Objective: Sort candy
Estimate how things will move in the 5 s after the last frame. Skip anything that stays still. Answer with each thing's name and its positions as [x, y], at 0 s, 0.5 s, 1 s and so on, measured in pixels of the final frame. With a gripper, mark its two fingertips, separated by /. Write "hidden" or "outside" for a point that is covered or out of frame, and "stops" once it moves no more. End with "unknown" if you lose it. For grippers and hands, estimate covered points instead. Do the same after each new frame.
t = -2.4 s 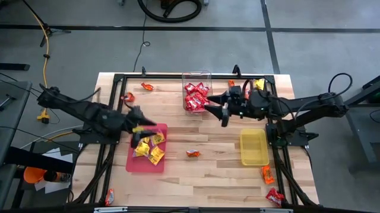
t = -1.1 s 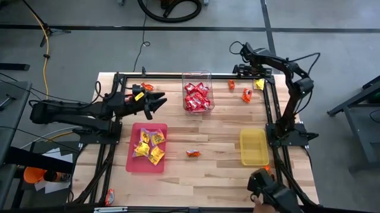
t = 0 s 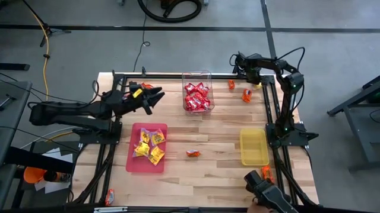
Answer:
yellow wrapped candy: [258, 84] [216, 67] [203, 101] [197, 126] [204, 130] [211, 135] [205, 138] [190, 140] [176, 143] [174, 140] [178, 138]
robot's left gripper: [162, 89]/[165, 93] [155, 86]/[156, 91] [160, 99]/[159, 105] [166, 108]/[165, 114] [173, 121]/[171, 128] [173, 128]/[170, 137] [173, 128]/[171, 136] [171, 111]/[173, 118] [170, 110]/[171, 117] [161, 130]/[160, 136] [171, 131]/[170, 138]
robot's right gripper: [255, 84]/[256, 85] [239, 67]/[239, 67] [199, 99]/[199, 99] [199, 134]/[199, 134] [211, 136]/[211, 136] [214, 138]/[214, 138] [220, 138]/[220, 138] [209, 137]/[209, 137] [178, 144]/[178, 144] [175, 140]/[175, 140] [180, 138]/[180, 138]

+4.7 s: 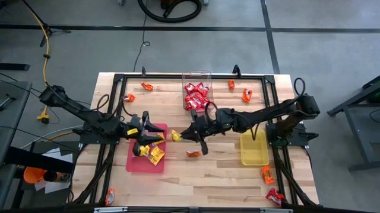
yellow wrapped candy: [176, 136] [179, 140] [181, 140] [182, 139] [181, 139] [174, 137] [151, 134] [147, 138] hidden hidden [153, 143]
robot's left gripper: [164, 132]/[163, 138] [174, 132]/[173, 139] [177, 140]/[175, 149] [179, 136]/[177, 145] [184, 136]/[182, 143] [181, 139]/[181, 140] [147, 138]/[147, 138] [144, 140]/[146, 145] [145, 142]/[144, 151] [145, 134]/[144, 144] [161, 131]/[162, 141]
robot's right gripper: [178, 137]/[178, 137] [181, 139]/[181, 139] [182, 140]/[182, 140] [183, 137]/[183, 137] [183, 137]/[183, 136] [189, 136]/[186, 127] [204, 125]/[204, 115] [204, 124]/[205, 113] [204, 124]/[205, 114] [202, 123]/[204, 115] [199, 149]/[200, 139]

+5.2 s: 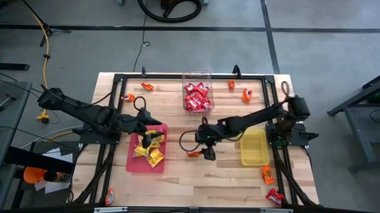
orange wrapped candy: [193, 154] [193, 154] [200, 143] [207, 132] [216, 124] [237, 133] [250, 139] [253, 140] stops
robot's left gripper: [162, 125]/[164, 133] [162, 122]/[165, 131] [162, 122]/[165, 130] [164, 116]/[167, 125] [174, 117]/[175, 125] [180, 115]/[180, 124] [180, 115]/[180, 123] [179, 115]/[180, 123] [177, 112]/[177, 120] [170, 107]/[170, 116] [168, 110]/[167, 118]
robot's right gripper: [199, 153]/[198, 143] [197, 158]/[195, 149] [199, 153]/[199, 152] [211, 127]/[211, 126] [218, 123]/[218, 123] [241, 134]/[241, 134] [257, 140]/[257, 140] [256, 146]/[259, 143] [232, 138]/[235, 135] [223, 113]/[228, 112] [235, 90]/[243, 91]

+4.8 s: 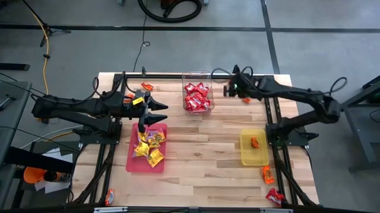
orange wrapped candy: [247, 95] [247, 95] [247, 95] [240, 99] [232, 103] [228, 110] [242, 130] [256, 150] [254, 153] stops
robot's right gripper: [230, 92]/[238, 92] [242, 97]/[250, 98] [247, 98]/[250, 98] [247, 90]/[247, 90] [233, 89]/[233, 89] [229, 120]/[229, 120] [261, 148]/[261, 148] [261, 147]/[263, 145] [264, 172]/[267, 167] [274, 188]/[277, 182] [272, 195]/[276, 189]

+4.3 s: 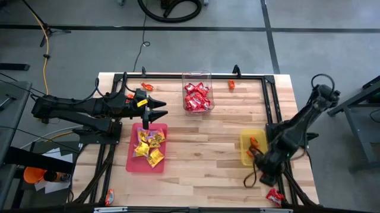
red wrapped candy: [275, 196] [275, 197] [275, 197] [276, 197] [276, 198] [277, 198] hidden hidden [207, 90] [204, 89] [202, 88]
robot's right gripper: [272, 185]/[275, 179] [270, 192]/[274, 185] [277, 197]/[281, 190] [277, 199]/[281, 192] [272, 201]/[273, 193] [278, 202]/[279, 194] [280, 199]/[280, 198] [248, 194]/[248, 194] [206, 116]/[207, 115] [204, 94]/[204, 94] [200, 88]/[203, 85]

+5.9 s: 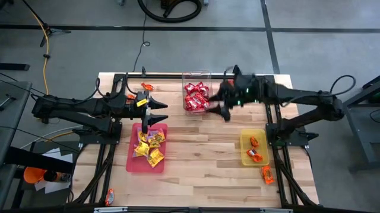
orange wrapped candy: [128, 98] hidden [128, 98] [128, 98] [127, 98] [126, 98] [141, 91] [157, 87] [167, 94] [171, 108] [172, 106]
robot's left gripper: [168, 106]/[168, 116] [168, 110]/[169, 118] [144, 96]/[151, 101] [134, 94]/[140, 100] [128, 94]/[132, 101] [129, 97]/[129, 98] [136, 96]/[136, 96] [157, 81]/[157, 81] [166, 95]/[166, 95] [167, 96]/[167, 96] [168, 99]/[168, 99]
robot's right gripper: [205, 109]/[207, 100] [203, 117]/[206, 107] [211, 101]/[215, 91] [211, 97]/[215, 88] [207, 100]/[212, 91] [206, 103]/[211, 94] [206, 105]/[210, 96] [200, 101]/[203, 92] [196, 101]/[196, 92] [196, 102]/[196, 93] [197, 99]/[198, 92]

